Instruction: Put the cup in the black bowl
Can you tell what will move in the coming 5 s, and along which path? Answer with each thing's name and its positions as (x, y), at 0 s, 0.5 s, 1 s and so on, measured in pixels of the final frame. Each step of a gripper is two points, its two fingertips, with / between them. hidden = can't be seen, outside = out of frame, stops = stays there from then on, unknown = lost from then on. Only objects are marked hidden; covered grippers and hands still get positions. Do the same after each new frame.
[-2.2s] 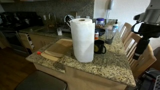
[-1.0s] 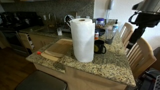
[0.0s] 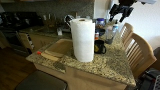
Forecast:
clear plastic cup with dark base: (110, 37) (110, 37) (110, 37) (110, 37) (110, 37) (110, 37) (110, 37) (110, 37) (110, 37) (109, 36) (110, 30)
gripper: (120, 22)/(111, 21) (117, 24)/(108, 23) (121, 25)/(112, 24) (120, 24)/(110, 23) (118, 29)/(109, 28) (119, 30)/(109, 29) (118, 31)/(109, 30) (119, 32)/(110, 31) (117, 32)/(110, 31) (115, 32)/(112, 32) (114, 31)/(112, 31)

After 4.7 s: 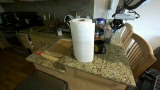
clear plastic cup with dark base: (108, 36) (111, 27) (117, 9) (109, 1) (106, 6) (108, 13) (109, 17) (107, 17) (103, 16) (100, 16) (97, 25)
gripper: (114, 32)/(113, 32) (116, 24)/(115, 24) (127, 3)/(126, 3) outside (112, 6)/(111, 6) (113, 9)/(112, 9) (115, 15)/(114, 15) (111, 15)/(111, 15) (108, 14)/(107, 14) (104, 10)/(103, 10) outside

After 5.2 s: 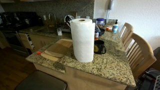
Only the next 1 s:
gripper: outside outside (130, 2)/(125, 3)

